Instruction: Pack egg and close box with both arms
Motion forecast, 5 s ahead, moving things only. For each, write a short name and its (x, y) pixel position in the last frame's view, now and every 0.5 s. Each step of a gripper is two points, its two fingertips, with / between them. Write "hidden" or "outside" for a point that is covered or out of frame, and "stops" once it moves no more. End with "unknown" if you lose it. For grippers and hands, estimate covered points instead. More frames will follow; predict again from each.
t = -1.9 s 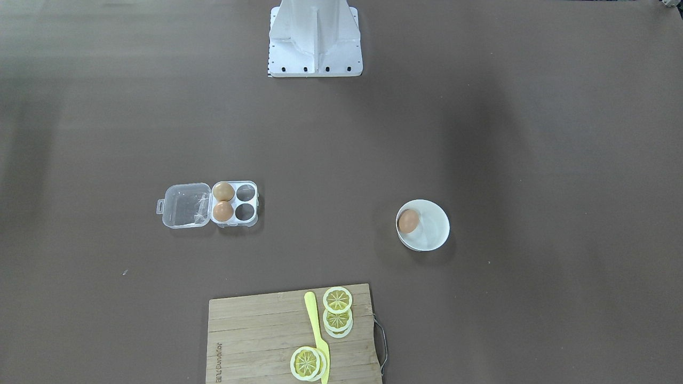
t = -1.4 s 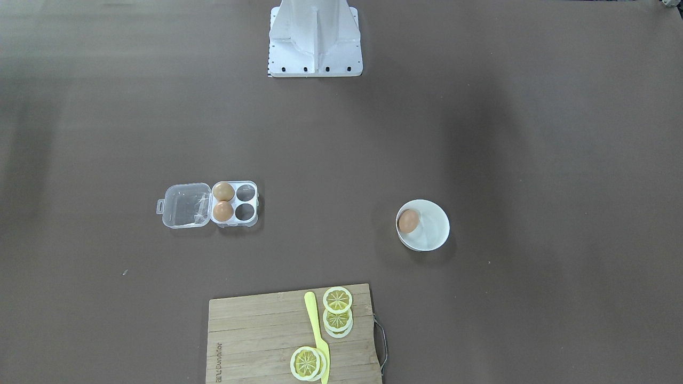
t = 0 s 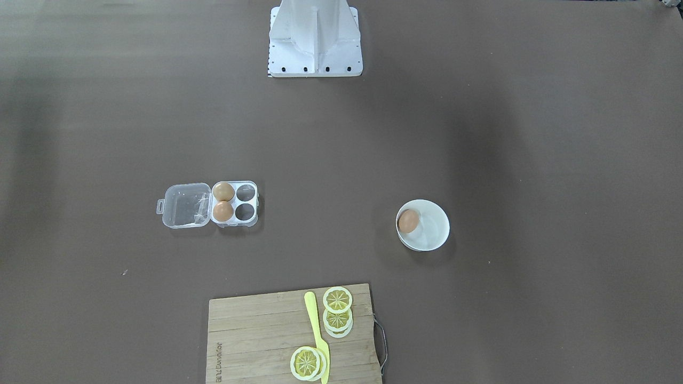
robot's left gripper: outside (641, 208)/(597, 180) (558, 218)/(520, 188) (497, 221)/(462, 192) (449, 226)/(417, 200) (431, 234)/(408, 216) (427, 232)/(405, 215) (423, 231)/(402, 215) (422, 235)/(401, 220) (419, 234)/(400, 220) (416, 232)/(400, 221)
robot's right gripper: outside outside (37, 161)/outside (90, 169)/(42, 173) (128, 174)/(82, 175) (133, 174)/(87, 175) stops

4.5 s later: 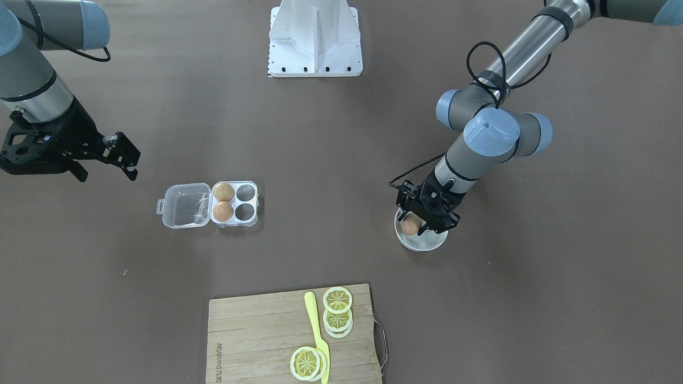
brown egg: (411, 224) (411, 227) (411, 230) (407, 230) (401, 227) (370, 215) (336, 207) (303, 202) (270, 197) (250, 193) (245, 191)
robot's left gripper: (419, 233)/(400, 220) (416, 232)/(400, 221) (422, 239)/(405, 227) (417, 240)/(400, 228) (411, 237)/(393, 225) (380, 228)/(362, 216) (342, 216)/(324, 204) (308, 217)/(290, 204) (274, 213)/(256, 201) (256, 204)/(239, 192) (251, 203)/(235, 191)
robot's right gripper: (133, 177)/(87, 178) (133, 177)/(87, 178) (134, 177)/(87, 178) (131, 179)/(84, 180) (115, 186)/(66, 188) (97, 192)/(48, 194) (76, 200)/(29, 205) (48, 203)/(0, 208) (31, 208)/outside (14, 217)/outside (12, 217)/outside

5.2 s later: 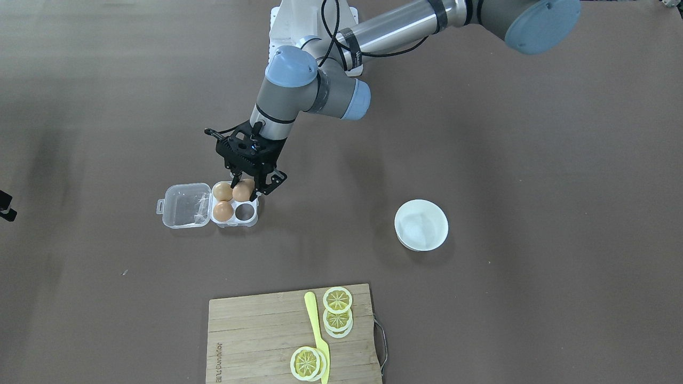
robot's left gripper: (250, 202)/(234, 190) (248, 199)/(232, 188) (244, 197)/(228, 186) (236, 195)/(219, 182) (234, 194)/(219, 180) (239, 204)/(225, 189) (241, 204)/(227, 190) (239, 201)/(225, 187) (240, 201)/(224, 184) (247, 203)/(220, 175) (252, 210)/(225, 183)

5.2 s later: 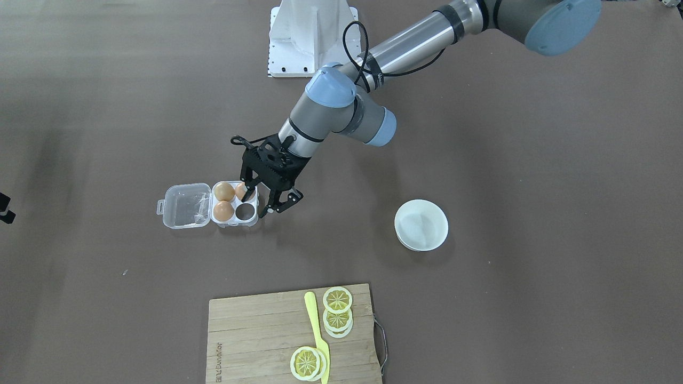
robot's left gripper: (261, 219)/(241, 201) (266, 212)/(266, 212) (261, 194)/(261, 194) (263, 201)/(263, 201) (265, 213)/(265, 213) (259, 213)/(259, 213) stops
robot's right gripper: (10, 219)/outside (13, 218)/outside (25, 209)/outside (42, 199)/(8, 201) (81, 191)/(53, 194) (110, 190)/(87, 194) (134, 193)/(116, 198) (147, 199)/(133, 203) (155, 204)/(142, 208) (160, 209)/(151, 212) (162, 208)/(154, 211)

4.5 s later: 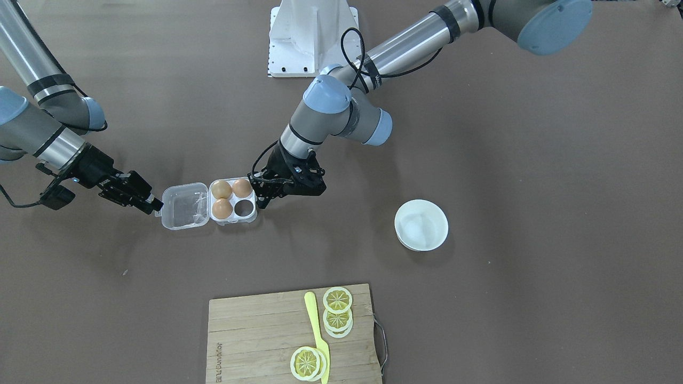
robot's right gripper: (160, 209)/(152, 212) (162, 208)/(154, 211) (163, 208)/(156, 211) (163, 207)/(156, 210) (163, 206)/(156, 209) (162, 204)/(157, 206) (159, 201)/(158, 201) (158, 197)/(156, 197) stops

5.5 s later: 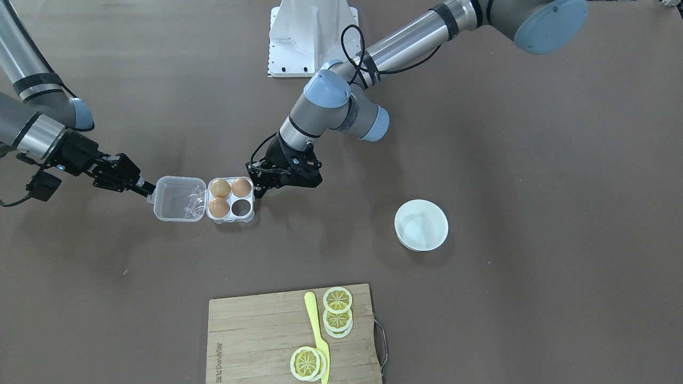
clear plastic egg box: (203, 199) (202, 199) (202, 198) (202, 198) (202, 198) (203, 197) (205, 197) (208, 197) (215, 200) (220, 201) (223, 203)
robot's right gripper: (154, 192)/(150, 194) (153, 192)/(150, 194) (149, 193)/(149, 193) (150, 191)/(150, 192) (155, 189)/(155, 189) (158, 185)/(158, 185) (164, 183)/(164, 183) (173, 181)/(173, 181) (189, 185)/(188, 186) (204, 185)/(203, 185) (221, 186)/(221, 186)

